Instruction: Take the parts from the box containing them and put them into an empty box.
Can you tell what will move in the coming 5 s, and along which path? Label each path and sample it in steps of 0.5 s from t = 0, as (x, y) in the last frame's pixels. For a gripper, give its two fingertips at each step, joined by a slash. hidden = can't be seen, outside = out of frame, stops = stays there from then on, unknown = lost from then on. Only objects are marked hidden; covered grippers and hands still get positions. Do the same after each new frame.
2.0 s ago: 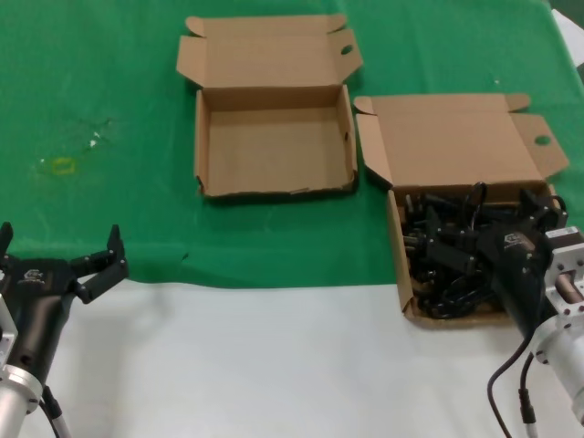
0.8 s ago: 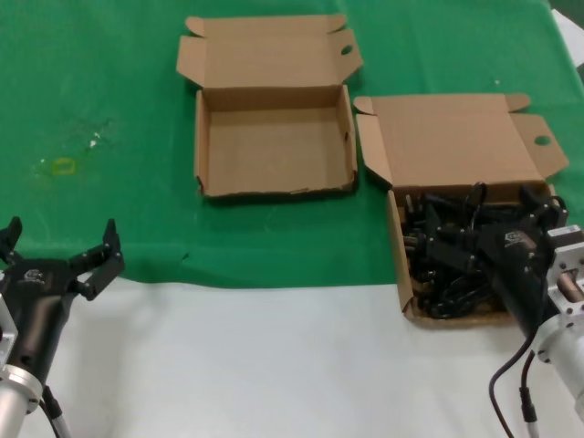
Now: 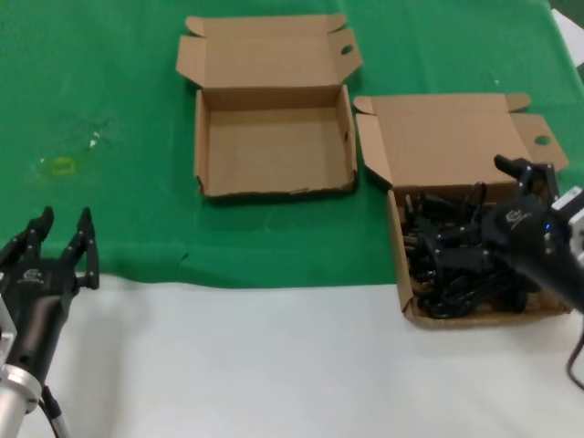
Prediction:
black bundled power cord: (478, 238) (478, 238) (478, 238) (478, 238) (478, 238) (478, 238) (478, 239) (477, 241) (475, 226) (470, 201) (411, 156)
robot's left gripper: (43, 219)/(80, 218) (55, 217)/(70, 216) stops
robot's right gripper: (423, 219)/(498, 162) (456, 260)/(492, 171) (520, 287)/(506, 191) (535, 269)/(500, 182) (515, 265)/(482, 182) (505, 261)/(477, 188) (498, 257)/(478, 204) (487, 253)/(479, 231) (488, 251)/(483, 237) (485, 207)/(481, 194) (430, 154)/(426, 141)

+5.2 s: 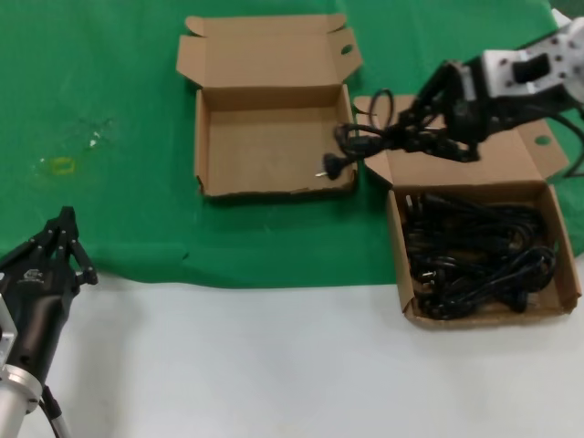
black bundled power cord: (387, 139) (320, 127) (288, 116) (279, 111) (275, 109) (282, 149) (285, 162) stops
robot's left gripper: (59, 216)/(66, 216) (59, 216)/(66, 216) (59, 216)/(66, 216) (59, 216)/(66, 216) (59, 216)/(66, 216) (59, 216)/(66, 216) (59, 216)/(66, 216) (54, 217)/(71, 217) (41, 219)/(82, 218) (18, 226)/(101, 224) (7, 231)/(108, 228)
robot's right gripper: (397, 145)/(394, 132) (331, 132)/(328, 119) (294, 123)/(293, 111) (286, 120)/(285, 108) (280, 121)/(280, 109) (279, 122)/(278, 105) (280, 131)/(279, 96) (277, 154)/(278, 87) (252, 189)/(273, 114) (258, 204)/(302, 136) (299, 207)/(362, 156)

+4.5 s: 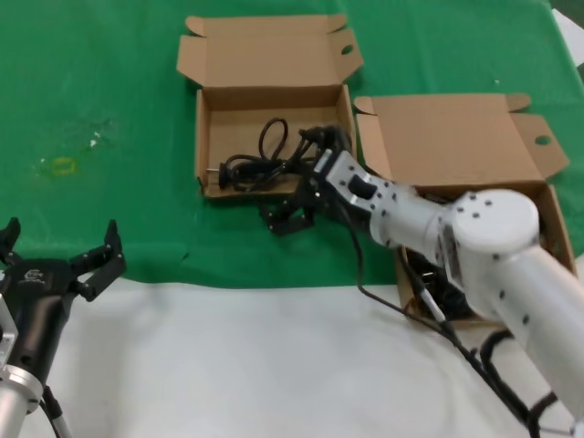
robot's left gripper: (18, 226)/(101, 224) (7, 231)/(108, 228) stops
robot's right gripper: (258, 204)/(302, 136) (299, 207)/(362, 156) (371, 210)/(449, 178) (436, 212)/(525, 193) stops

